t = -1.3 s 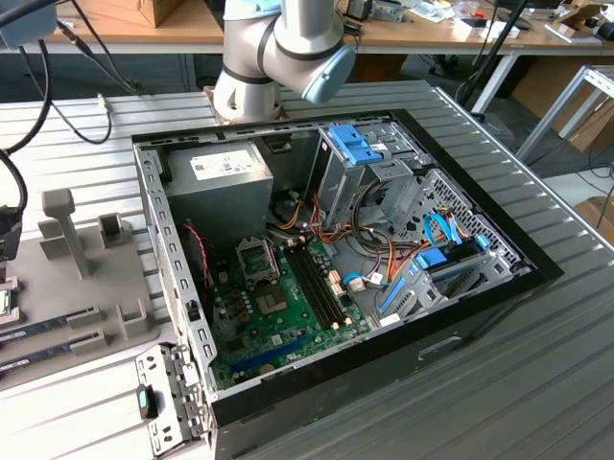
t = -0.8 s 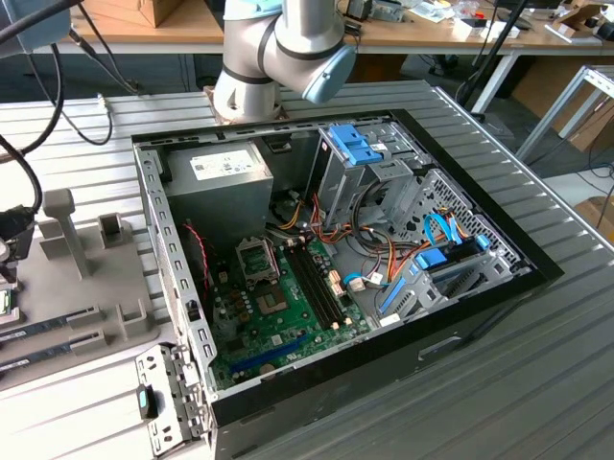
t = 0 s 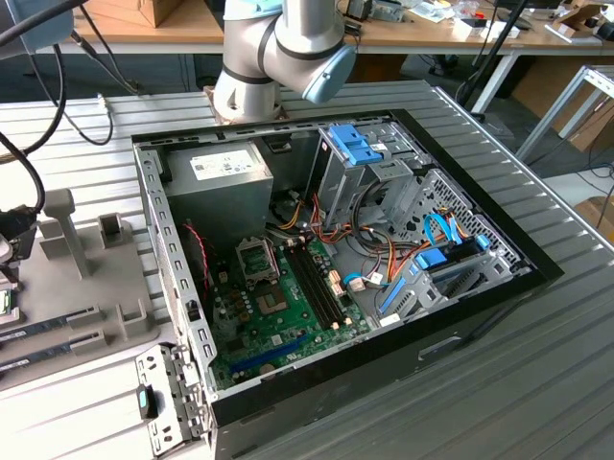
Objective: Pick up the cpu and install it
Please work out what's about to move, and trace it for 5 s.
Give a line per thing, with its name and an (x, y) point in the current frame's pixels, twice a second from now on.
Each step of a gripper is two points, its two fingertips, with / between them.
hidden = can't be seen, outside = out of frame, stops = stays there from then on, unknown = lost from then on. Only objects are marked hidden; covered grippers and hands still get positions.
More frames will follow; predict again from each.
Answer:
gripper: (14, 277)/outside (19, 275)/outside (28, 272)/outside (28, 272)/outside (31, 273)/outside (35, 273)/outside (37, 274)/outside (38, 275)/outside stops

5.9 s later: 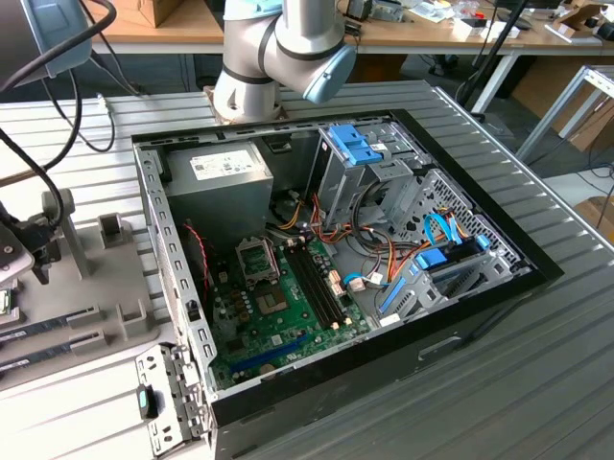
gripper: (43, 279)/outside (43, 280)/outside (44, 281)/outside (45, 282)/outside (45, 283)/outside (46, 284)/outside (46, 285)/outside (41, 285)/outside (32, 287)/outside (27, 291)/outside (26, 293)/outside

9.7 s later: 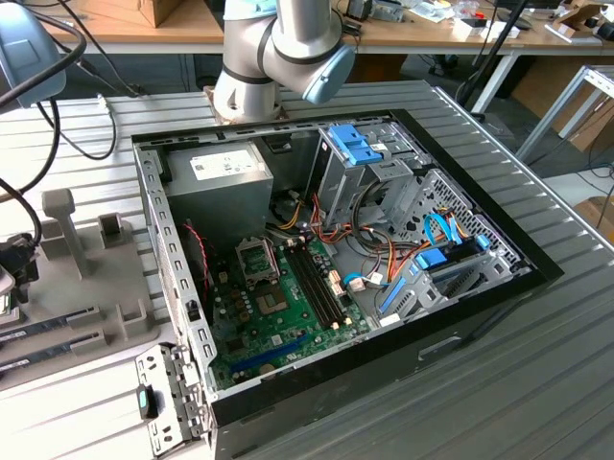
green and silver CPU chip: (3, 303) (3, 303) (3, 303) (3, 303) (3, 303) (2, 301) (2, 299) (1, 297) (0, 293) (0, 290) hidden
gripper: (22, 298)/outside (22, 298)/outside (16, 301)/outside (15, 301)/outside (15, 301)/outside (14, 300)/outside (12, 297)/outside (10, 295)/outside (8, 291)/outside (5, 287)/outside (3, 284)/outside

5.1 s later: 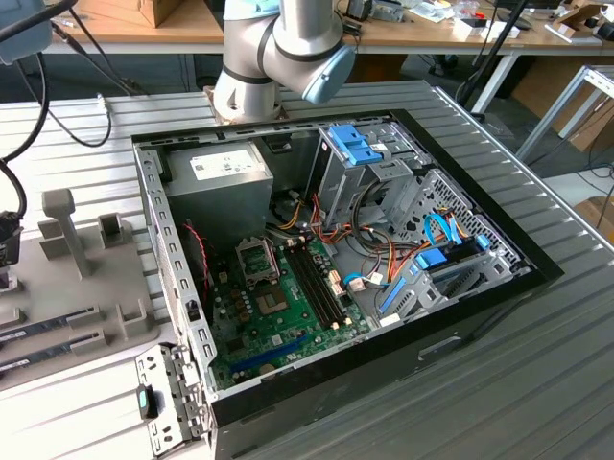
gripper: (2, 284)/outside (1, 282)/outside outside outside outside outside outside outside outside outside outside

